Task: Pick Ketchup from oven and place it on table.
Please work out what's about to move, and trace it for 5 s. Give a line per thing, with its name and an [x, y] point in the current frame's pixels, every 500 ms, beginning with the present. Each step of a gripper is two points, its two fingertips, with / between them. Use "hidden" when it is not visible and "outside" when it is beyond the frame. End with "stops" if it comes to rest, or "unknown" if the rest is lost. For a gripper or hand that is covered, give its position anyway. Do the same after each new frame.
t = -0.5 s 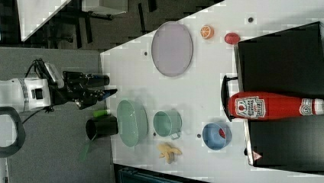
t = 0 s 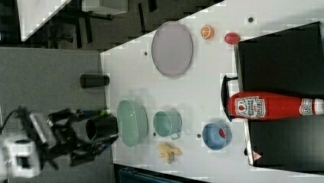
red ketchup bottle: [273, 106] [273, 106] [273, 106] [273, 106] [264, 105] [211, 92] [137, 74] [152, 83] [175, 95] [190, 96] [198, 93]
black robot gripper: [107, 112]/[118, 137] [151, 106]/[159, 132] [195, 99]/[201, 126] [239, 92]/[242, 121] [239, 94]/[242, 116] [197, 82]/[203, 100] [136, 63]/[148, 78] [152, 73]/[164, 87] [176, 86]/[186, 98] [184, 89]/[194, 103] [170, 85]/[181, 103]

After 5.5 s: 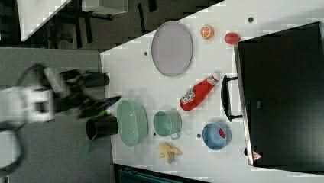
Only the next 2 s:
black robot gripper: [108, 75]/[122, 97] [116, 86]/[127, 109] [121, 94]/[129, 117] [114, 93]/[124, 115] [110, 92]/[120, 114]

